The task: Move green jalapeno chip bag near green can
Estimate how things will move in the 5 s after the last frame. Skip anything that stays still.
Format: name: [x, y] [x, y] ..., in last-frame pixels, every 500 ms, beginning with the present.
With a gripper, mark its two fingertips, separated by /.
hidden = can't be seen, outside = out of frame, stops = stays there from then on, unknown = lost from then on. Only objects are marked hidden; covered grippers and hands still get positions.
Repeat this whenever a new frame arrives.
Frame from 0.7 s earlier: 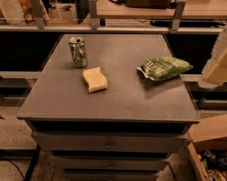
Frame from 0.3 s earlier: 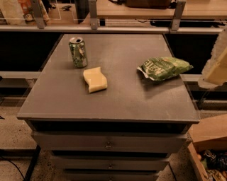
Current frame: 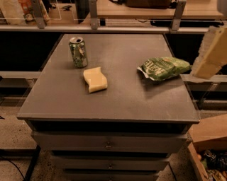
robot gripper: [195, 79]/[200, 0] [183, 75]/[182, 2] [179, 73]/[176, 8] [179, 71]/[178, 14] [180, 74]/[179, 20] [178, 78]/[179, 27] [177, 83]/[179, 34] [172, 85]/[173, 37] [167, 85]/[168, 42] [164, 83]/[164, 49] [163, 78]/[163, 54]

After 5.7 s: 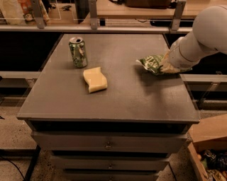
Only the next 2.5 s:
green jalapeno chip bag: [163, 65] [160, 64] [148, 59] [133, 54] [122, 53] [111, 52]
robot gripper: [161, 70]/[162, 62] [158, 67]/[158, 59] [146, 59]/[147, 52] [132, 52]/[133, 45] [120, 52]/[121, 44] [109, 51]/[110, 43]

